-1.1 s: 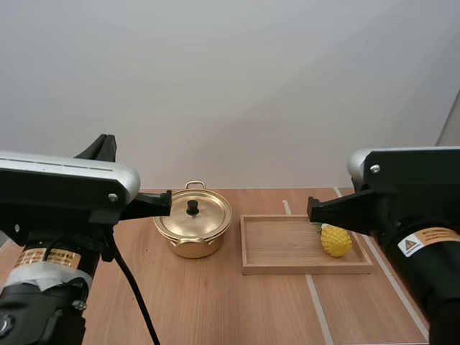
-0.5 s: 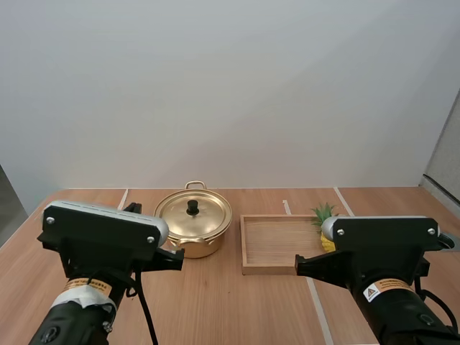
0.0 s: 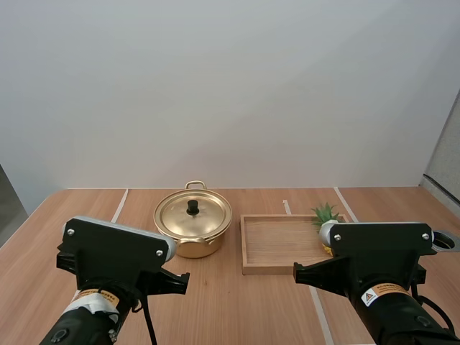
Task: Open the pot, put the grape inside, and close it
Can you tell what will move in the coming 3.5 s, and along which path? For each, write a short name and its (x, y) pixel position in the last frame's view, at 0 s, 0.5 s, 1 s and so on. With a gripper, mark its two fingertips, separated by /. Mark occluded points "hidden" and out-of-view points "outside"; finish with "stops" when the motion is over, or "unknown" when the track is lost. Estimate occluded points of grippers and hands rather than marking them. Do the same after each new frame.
robot's right gripper: (338, 244)/(338, 244) (335, 244)/(335, 244) (331, 255)/(331, 255) (321, 254)/(321, 254) stops

